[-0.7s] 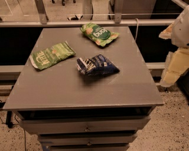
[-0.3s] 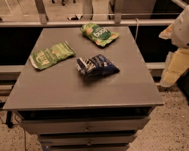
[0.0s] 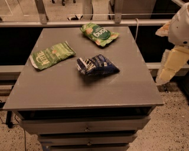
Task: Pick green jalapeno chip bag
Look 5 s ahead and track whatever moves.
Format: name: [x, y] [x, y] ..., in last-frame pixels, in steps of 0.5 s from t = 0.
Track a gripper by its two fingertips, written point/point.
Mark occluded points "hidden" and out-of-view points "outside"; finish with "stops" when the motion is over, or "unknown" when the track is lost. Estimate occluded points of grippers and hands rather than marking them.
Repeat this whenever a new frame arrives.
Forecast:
robot gripper with yellow fingers: [159, 83]/[157, 33] [126, 65]/[125, 21] [105, 59]/[106, 19] [89, 60]/[94, 22] [73, 61]/[82, 25] [57, 65]/[68, 32] [42, 68]/[54, 38] [45, 70]/[56, 40] [50, 68]/[59, 42] [52, 65]/[58, 45] [53, 57]/[55, 50]

